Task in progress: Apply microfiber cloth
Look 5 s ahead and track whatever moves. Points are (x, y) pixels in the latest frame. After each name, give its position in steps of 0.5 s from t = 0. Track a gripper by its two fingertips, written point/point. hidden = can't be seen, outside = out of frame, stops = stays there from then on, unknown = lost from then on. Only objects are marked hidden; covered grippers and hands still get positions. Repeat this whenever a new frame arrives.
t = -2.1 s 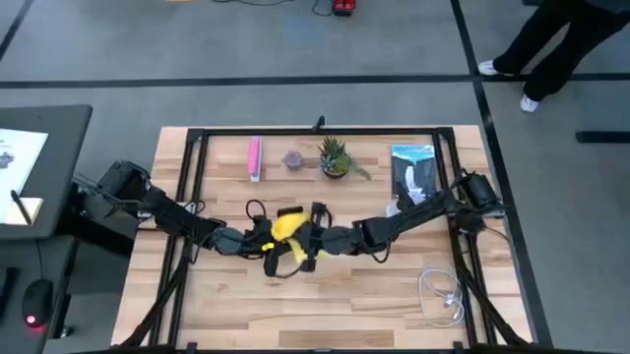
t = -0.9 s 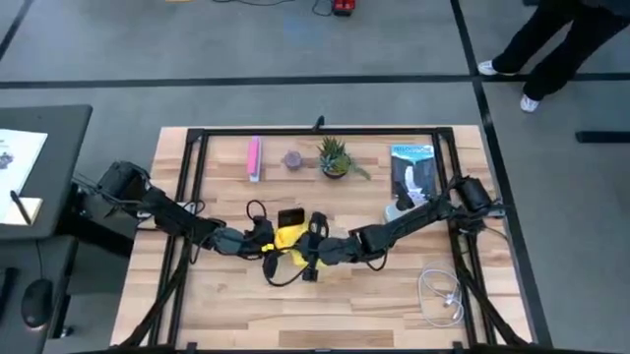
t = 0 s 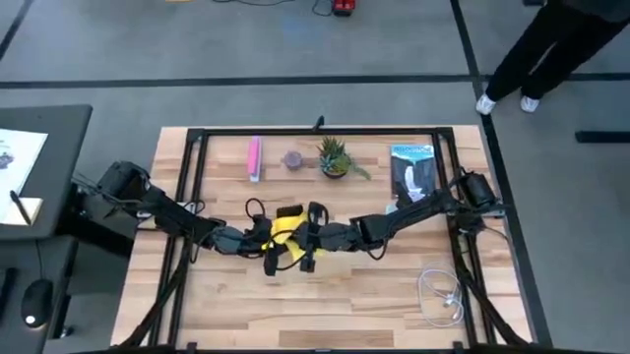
yellow microfiber cloth: (295, 237) (296, 240) (299, 230) (303, 221) (296, 237) (295, 230) (301, 225) (306, 232) (315, 234) (305, 246) (304, 249)
black smartphone: (290, 227) (292, 229) (292, 228) (291, 228) (292, 230) (291, 230) (290, 228) (288, 228) (284, 222) (280, 213) (279, 214)
left gripper: (285, 235)/(285, 241) (286, 237)/(286, 243) (286, 236)/(286, 242) (286, 236)/(286, 242) (286, 237)/(286, 243) (285, 237)/(285, 243) (285, 236)/(285, 242) (283, 234)/(283, 240) (279, 229)/(280, 235) (274, 221)/(277, 226) (274, 222)/(277, 227)
right gripper: (287, 231)/(287, 237) (290, 234)/(290, 239) (297, 225)/(296, 231) (304, 221)/(302, 227) (295, 239)/(295, 245) (294, 231)/(293, 237) (303, 229)/(301, 234) (308, 236)/(306, 241) (316, 236)/(314, 241) (305, 242)/(305, 248) (303, 245)/(302, 252)

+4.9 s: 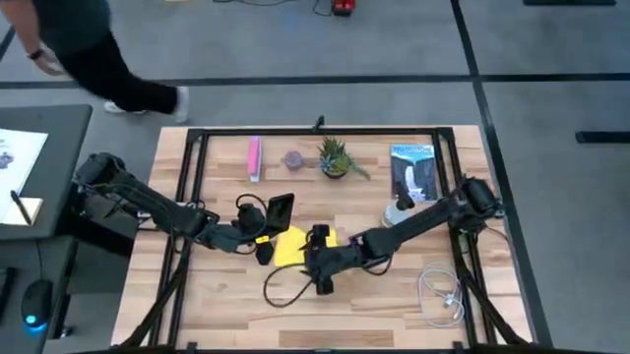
black smartphone: (280, 213) (278, 221) (279, 263) (283, 271) (283, 269) (283, 270) (295, 256) (302, 243) (303, 233) (308, 231) (311, 232)
left gripper: (274, 221)/(277, 226) (274, 228)/(277, 233) (278, 266)/(276, 271) (279, 279)/(277, 283) (280, 277)/(278, 281) (279, 278)/(277, 282) (258, 248)/(257, 264) (258, 229)/(257, 253) (281, 227)/(281, 251) (295, 229)/(294, 248) (304, 232)/(303, 243)
right gripper: (302, 245)/(302, 251) (305, 243)/(303, 262) (305, 247)/(310, 264) (304, 264)/(305, 272) (289, 254)/(292, 264) (293, 257)/(294, 263) (307, 247)/(309, 253) (313, 236)/(316, 241) (312, 227)/(314, 231) stops

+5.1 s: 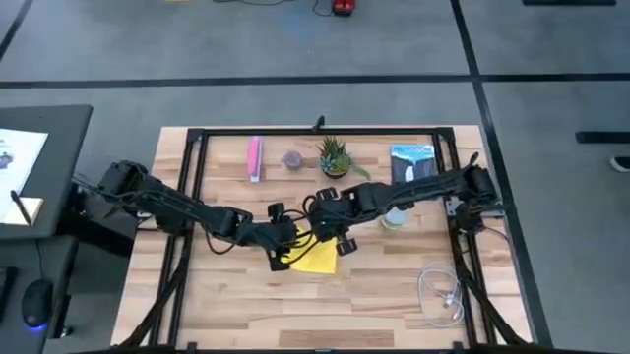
yellow microfiber cloth: (304, 249) (304, 249) (304, 249) (304, 249) (304, 249) (304, 249) (304, 249) (305, 248) (306, 246) (306, 243) (301, 234)
black smartphone: (311, 232) (309, 232) (301, 222) (296, 218) (296, 213) (296, 210) (296, 210) (304, 219) (313, 231) (316, 237) (299, 225)
clear spray bottle with black nozzle: (398, 208) (398, 208) (398, 208) (398, 208) (398, 208) (398, 208) (398, 208) (398, 211) (398, 214) (395, 220) (377, 236)
left gripper: (305, 232)/(305, 242) (301, 233)/(302, 238) (290, 226)/(293, 230) (283, 224)/(286, 228) (283, 220)/(286, 224) (282, 218)/(285, 222) (282, 218)/(285, 221) (290, 226)/(293, 230) (300, 236)/(303, 240) (304, 243)/(307, 247) (288, 234)/(292, 238)
right gripper: (313, 227)/(315, 232) (310, 222)/(315, 238) (324, 211)/(332, 236) (393, 190)/(401, 212) (411, 237)/(413, 256) (417, 240)/(413, 255) (415, 206)/(401, 227) (411, 200)/(397, 219) (406, 203)/(395, 215) (399, 208)/(389, 216) (380, 223)/(373, 232)

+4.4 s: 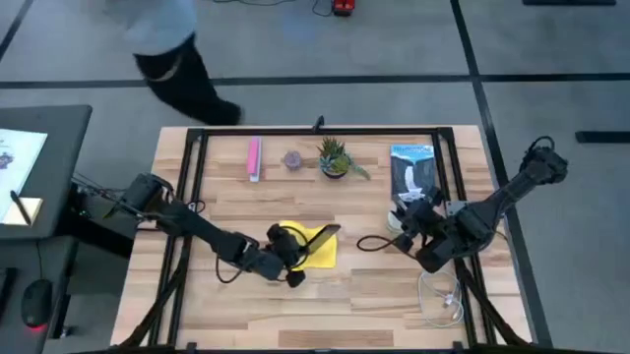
yellow microfiber cloth: (307, 245) (302, 236) (297, 227) stops
black smartphone: (320, 240) (302, 227) (285, 215) stops
clear spray bottle with black nozzle: (399, 216) (380, 232) (362, 249) (341, 262) (333, 265) (334, 266) (331, 270) (328, 275) (327, 269) (326, 262) (332, 258)
left gripper: (307, 245)/(310, 249) (291, 236)/(295, 239) (276, 227)/(281, 230) stops
right gripper: (403, 205)/(393, 212) (384, 220)/(376, 229) (365, 235)/(360, 245) (340, 248)/(335, 260) (333, 252)/(328, 266) (336, 249)/(331, 275) (332, 255)/(329, 279) (328, 261)/(327, 282) (327, 256)/(324, 273) (327, 249)/(321, 261) (334, 240)/(327, 251)

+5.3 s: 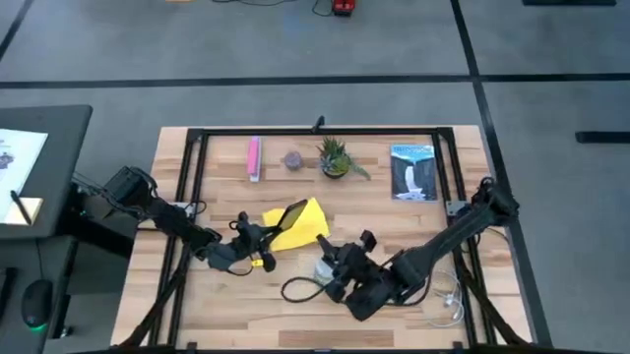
black smartphone: (289, 217) (289, 217) (290, 216) (290, 215) (293, 214) (295, 213) (298, 215) (307, 217) stops
left gripper: (279, 227)/(282, 230) (279, 227)/(282, 230) (280, 226)/(284, 229) (281, 226)/(285, 229) (284, 225)/(288, 228) (286, 225)/(290, 228) (289, 226)/(293, 229) (297, 228)/(300, 231) stops
right gripper: (330, 246)/(322, 257) (329, 251)/(318, 268) (351, 244)/(345, 268) (346, 252)/(348, 276) (336, 244)/(342, 268) (331, 245)/(341, 269) (326, 237)/(334, 267) (315, 237)/(321, 267) (313, 239)/(318, 270) (319, 239)/(319, 271) (322, 241)/(319, 267)

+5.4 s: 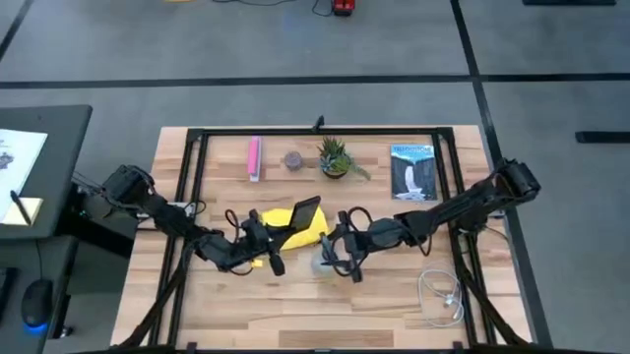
black smartphone: (303, 215) (301, 215) (285, 205) (285, 205) (286, 207) (286, 210) (286, 211) (285, 213) (283, 214) stops
clear spray bottle with black nozzle: (324, 259) (332, 256) (333, 255) (334, 253) (351, 245) (368, 238) (376, 234) stops
left gripper: (293, 226)/(296, 229) (291, 226)/(294, 229) (277, 218)/(281, 221) (277, 218)/(281, 221) (277, 220)/(281, 223) (277, 222)/(281, 225) (277, 223)/(281, 226) (275, 224)/(279, 227) (273, 225)/(277, 228) (271, 226)/(274, 229) (269, 227)/(273, 230)
right gripper: (324, 240)/(321, 264) (326, 236)/(329, 260) (326, 236)/(330, 260) (327, 236)/(331, 260) (346, 230)/(348, 248) (365, 224)/(366, 237) (377, 218)/(376, 236) (385, 213)/(386, 236) (370, 219)/(371, 243) (317, 242)/(319, 263) (285, 257)/(287, 274)

